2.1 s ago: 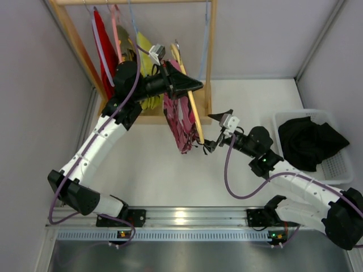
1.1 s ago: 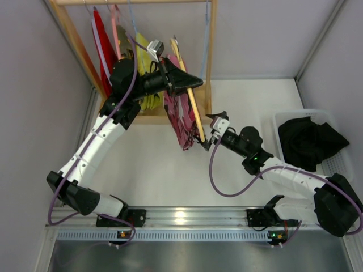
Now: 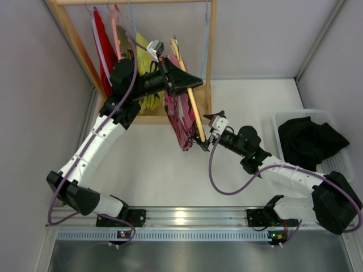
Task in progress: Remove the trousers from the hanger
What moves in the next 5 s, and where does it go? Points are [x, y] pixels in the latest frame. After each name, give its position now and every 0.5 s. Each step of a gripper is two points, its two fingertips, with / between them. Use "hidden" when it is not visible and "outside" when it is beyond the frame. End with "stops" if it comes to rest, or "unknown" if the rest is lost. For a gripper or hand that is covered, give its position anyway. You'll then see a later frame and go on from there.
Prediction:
pink camouflage trousers: [181, 108] [185, 107] [187, 107] [188, 108] [190, 111] [194, 110] [206, 98] [260, 75] [320, 106] [329, 144] [314, 147]
yellow wooden hanger: [188, 89] [188, 89] [188, 88] [188, 91] [186, 99] [183, 110] [180, 120] [177, 128] [176, 130] [176, 125] [175, 117]
robot's left gripper: [202, 81]/[202, 80] [202, 80]/[202, 80] [202, 80]/[202, 80] [202, 81]/[202, 81] [199, 96]/[200, 95] [195, 110]/[195, 109] [193, 121]/[194, 121] [191, 135]/[191, 135] [190, 136]/[191, 136] [191, 127]/[191, 127] [190, 122]/[190, 122]
robot's right gripper: [191, 135]/[203, 117] [190, 131]/[203, 113] [190, 119]/[205, 102] [198, 109]/[199, 108] [201, 96]/[202, 96] [211, 82]/[211, 82] [222, 68]/[223, 68] [280, 36]/[280, 36] outside outside outside

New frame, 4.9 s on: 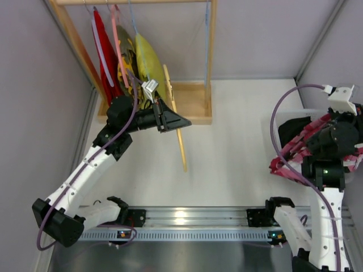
pink camouflage trousers: [315, 150] [313, 138] [309, 137] [306, 141] stops
yellow wooden hanger: [175, 118] [175, 114] [176, 112] [175, 109] [174, 105] [175, 104] [176, 102] [179, 96] [186, 92] [186, 68] [185, 47]
robot's left gripper: [190, 122]/[191, 122] [189, 119]/[190, 119] [191, 117]/[191, 117] [191, 116]/[191, 116] [190, 112]/[190, 112] [192, 108]/[192, 108] [193, 105]/[193, 104] [192, 99]/[193, 99] [187, 104]/[193, 101] [171, 109]/[178, 115] [156, 106]/[164, 113]
robot's right gripper: outside [360, 104]/[361, 104] [316, 110]/[317, 110] [295, 121]/[316, 119] [301, 91]/[328, 87] [220, 115]/[235, 107] [177, 140]/[189, 127] [181, 130]/[181, 130] [187, 125]/[188, 124] [186, 108]/[186, 108] [174, 72]/[175, 72]

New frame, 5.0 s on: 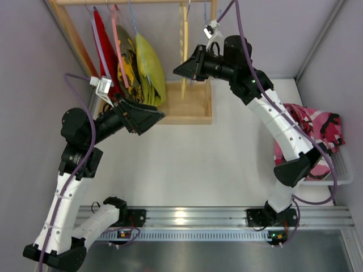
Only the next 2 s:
yellow wooden hanger: [184, 45] [194, 38] [196, 41] [196, 46] [200, 43]
robot's left gripper: [155, 106]/[164, 113] [155, 107]/[164, 113] [154, 107]/[163, 112] [153, 108]/[164, 112] [148, 113]/[163, 119]
robot's right gripper: [175, 71]/[175, 71] [181, 57]/[181, 58] [176, 59]/[185, 62] [191, 50]/[207, 52] [212, 78]/[232, 72]

